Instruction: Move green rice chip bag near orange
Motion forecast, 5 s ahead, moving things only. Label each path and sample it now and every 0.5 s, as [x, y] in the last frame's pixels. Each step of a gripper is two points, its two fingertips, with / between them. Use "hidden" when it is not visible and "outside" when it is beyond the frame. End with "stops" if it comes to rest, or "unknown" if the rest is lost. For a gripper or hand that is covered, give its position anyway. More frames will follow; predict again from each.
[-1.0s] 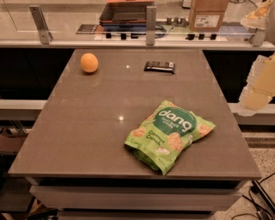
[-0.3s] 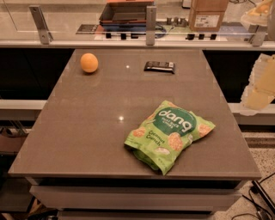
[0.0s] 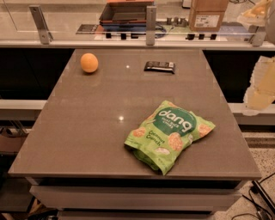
green rice chip bag: [167, 135] [167, 135] [167, 135] [167, 135] [167, 135] [167, 135] [167, 135] [167, 135] [167, 135] [161, 132] [156, 128]
robot gripper: [238, 19]/[246, 113] [217, 27]/[241, 114] [188, 38]/[226, 115] [163, 63]/[213, 126] [147, 87]/[204, 143] [146, 87]/[203, 143] [144, 92]/[199, 147] [140, 101]/[193, 154] [139, 115]/[188, 160] [141, 118]/[177, 151] [144, 122]/[166, 143]

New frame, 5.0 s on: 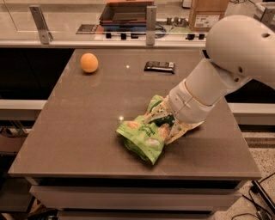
green rice chip bag: [156, 128] [155, 124] [154, 121] [156, 105] [156, 90] [146, 81] [135, 76] [124, 73] [116, 74] [115, 74] [113, 74]
robot gripper: [144, 122]/[166, 143] [143, 118]/[165, 139] [142, 114]/[165, 135] [145, 100]/[166, 118] [146, 86]/[165, 103] [137, 76]/[155, 92] [127, 70]/[143, 85] [116, 68]/[132, 82] [108, 70]/[125, 82] [108, 69]/[124, 82] [104, 68]/[120, 83]

